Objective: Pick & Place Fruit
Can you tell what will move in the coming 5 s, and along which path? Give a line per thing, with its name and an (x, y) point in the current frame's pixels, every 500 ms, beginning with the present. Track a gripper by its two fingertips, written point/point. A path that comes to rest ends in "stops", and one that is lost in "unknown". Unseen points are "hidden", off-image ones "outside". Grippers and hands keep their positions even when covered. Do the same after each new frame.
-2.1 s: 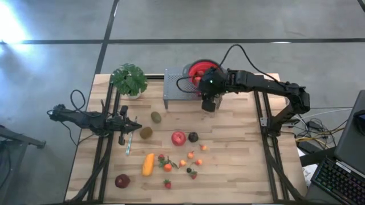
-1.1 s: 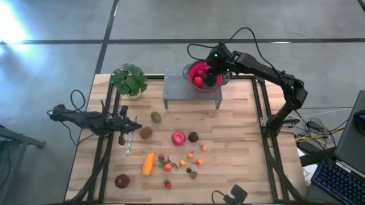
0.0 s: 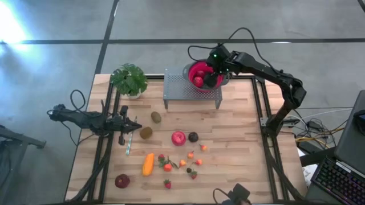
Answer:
robot's right gripper: (208, 75)/(213, 68) (207, 77)/(211, 70) (208, 92)/(210, 86) (207, 109)/(208, 102) (210, 123)/(210, 115) (210, 133)/(210, 127) (206, 147)/(206, 141) (204, 153)/(203, 144) stops

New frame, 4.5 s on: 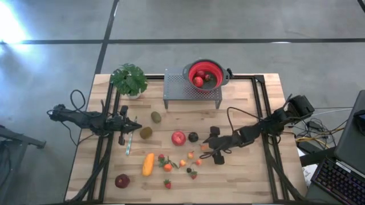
yellow-red cherry: (204, 147) (204, 147) (204, 148) (204, 148) (204, 135) (204, 105) (204, 76) (208, 70) hidden hidden hidden
robot's right gripper: (203, 152)/(203, 144) (203, 153)/(202, 145) (202, 151)/(202, 146) (202, 151)/(202, 146) (202, 140)/(202, 135) (202, 106)/(203, 101) (203, 78)/(205, 75) (206, 73)/(208, 70) (206, 76)/(208, 73) (206, 75)/(210, 70) (207, 71)/(212, 64)

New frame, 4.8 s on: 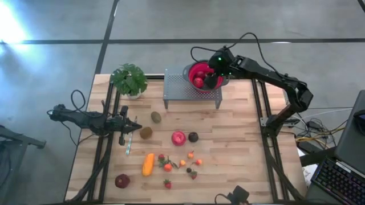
yellow-red cherry: (198, 162) (198, 162) (198, 162) (198, 162) (198, 162) (198, 162) (198, 162) (198, 162) (198, 162) (200, 161) (204, 144)
robot's right gripper: (207, 74)/(211, 67) (210, 69)/(215, 62) (212, 71)/(216, 64) (210, 92)/(212, 86) (214, 135)/(213, 129) (215, 162)/(212, 154) (209, 167)/(205, 157) (201, 169)/(199, 158) (198, 168)/(196, 158) (198, 164)/(197, 159) (204, 153)/(203, 148)

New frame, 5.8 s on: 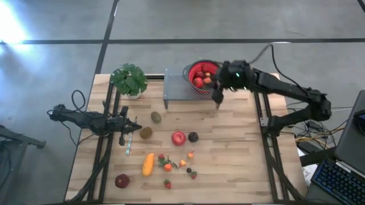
robot's right gripper: (205, 83)/(207, 79) (205, 78)/(207, 75) (204, 78)/(208, 72) (206, 87)/(209, 79) (207, 143)/(205, 133) (206, 168)/(202, 157) (194, 166)/(192, 157) (192, 162)/(190, 152) (191, 162)/(189, 152) (190, 160)/(189, 153) (190, 158)/(189, 154)

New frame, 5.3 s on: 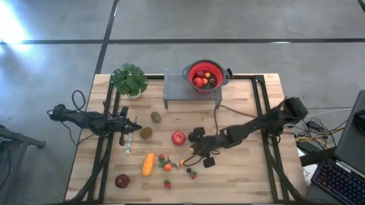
yellow-red cherry: (192, 150) (197, 104) (204, 77) (207, 73) hidden hidden hidden (212, 76) stops
robot's right gripper: (192, 152)/(190, 147) (196, 106)/(197, 101) (203, 75)/(205, 71) (201, 78)/(204, 72) (200, 74)/(205, 66) (197, 92)/(199, 84) (197, 129)/(195, 120) (201, 159)/(198, 150) (203, 174)/(198, 165) (196, 180)/(193, 170) (195, 181)/(192, 172)

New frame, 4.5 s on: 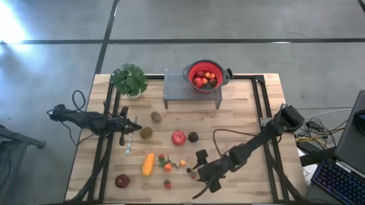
red strawberry: (193, 175) (193, 175) (193, 176) (194, 176) (194, 177) (194, 177) (195, 171) (199, 138) (206, 96) (207, 76) (204, 73)
robot's right gripper: (196, 180)/(193, 170) (195, 181)/(192, 172) (195, 180)/(193, 173) (197, 178)/(195, 173) (196, 181)/(194, 173) (195, 182)/(192, 174) (195, 180)/(193, 175) (199, 154)/(197, 149) (205, 94)/(206, 89) (206, 73)/(208, 69) (201, 77)/(203, 73)

